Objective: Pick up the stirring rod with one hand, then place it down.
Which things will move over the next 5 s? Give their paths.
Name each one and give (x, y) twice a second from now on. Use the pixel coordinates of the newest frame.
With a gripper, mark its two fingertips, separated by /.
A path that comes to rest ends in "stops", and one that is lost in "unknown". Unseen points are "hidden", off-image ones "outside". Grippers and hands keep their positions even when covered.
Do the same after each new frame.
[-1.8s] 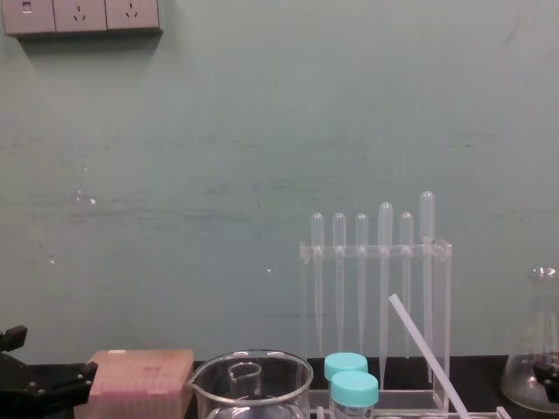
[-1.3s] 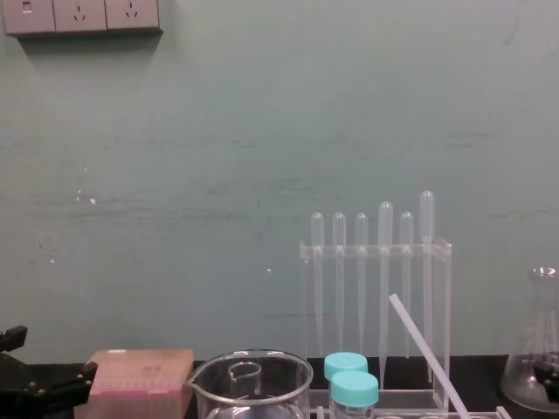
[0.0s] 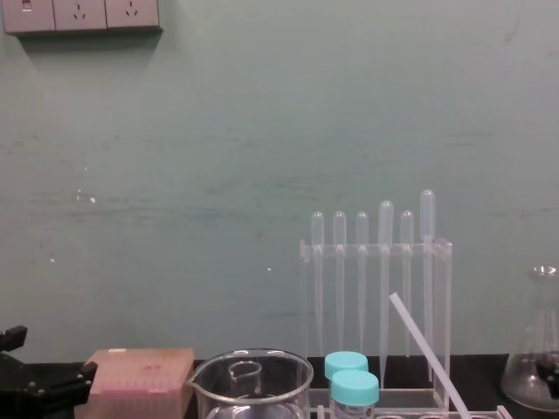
white plastic stirring rod: (452, 394) (452, 394) (452, 394) (452, 394) (452, 394) (452, 394) (454, 394) (459, 394) (457, 303) (456, 212) (482, 247)
right black gripper: (539, 369)/(557, 332) (476, 298)/(531, 250) (414, 320)/(467, 278) (396, 337)/(442, 309) (392, 343)/(435, 324) (394, 342)/(431, 325) (402, 339)/(425, 328) (415, 335)/(423, 332) (424, 236)/(432, 231) (432, 136)/(442, 131) (459, 172)/(468, 167)

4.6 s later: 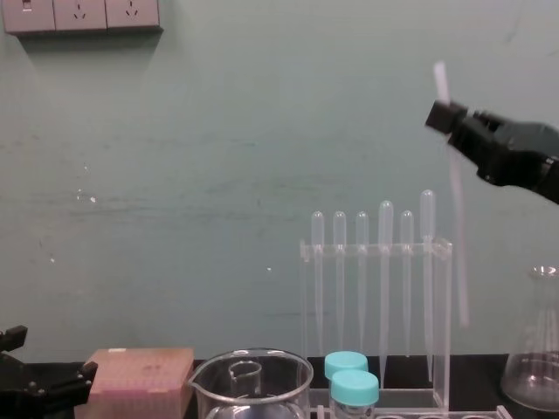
white plastic stirring rod: (456, 194) (483, 248) stops
right black gripper: (434, 116)/(444, 111) (459, 173)/(469, 168) stops

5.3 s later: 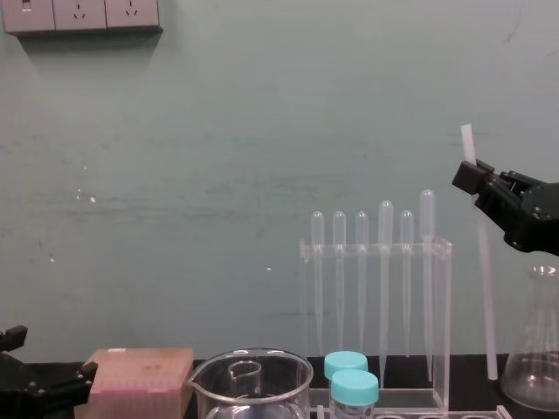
white plastic stirring rod: (484, 251) (476, 280) (469, 308) (462, 339) (457, 370) (454, 369) (452, 379) (452, 394) stops
right black gripper: (459, 175)/(469, 170) (449, 208)/(459, 202) (438, 240)/(449, 234) (428, 274)/(439, 268) (420, 307)/(431, 301) (416, 306)/(430, 296) (408, 308)/(431, 290) (409, 293)/(446, 270) (453, 292)/(495, 267) (525, 347)/(557, 311) (526, 350)/(557, 314)

